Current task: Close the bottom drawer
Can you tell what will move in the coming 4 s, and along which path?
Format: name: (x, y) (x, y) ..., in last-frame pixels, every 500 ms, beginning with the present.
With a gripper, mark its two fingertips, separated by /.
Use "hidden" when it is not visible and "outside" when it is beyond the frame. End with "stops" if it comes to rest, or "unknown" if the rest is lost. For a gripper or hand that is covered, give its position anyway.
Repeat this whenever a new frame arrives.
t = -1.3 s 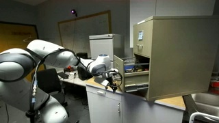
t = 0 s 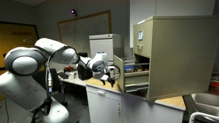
olive filing cabinet drawer: (132, 74) (132, 74) (135, 73) (138, 73) (139, 73) stops
gripper: (112, 87)/(105, 85) (117, 81)/(109, 82) (127, 77)/(118, 80) (143, 70)/(134, 74) (150, 70)/(141, 72) (149, 73)/(140, 75) (144, 79)/(135, 80) (132, 73)/(123, 75) (133, 69)/(125, 73)

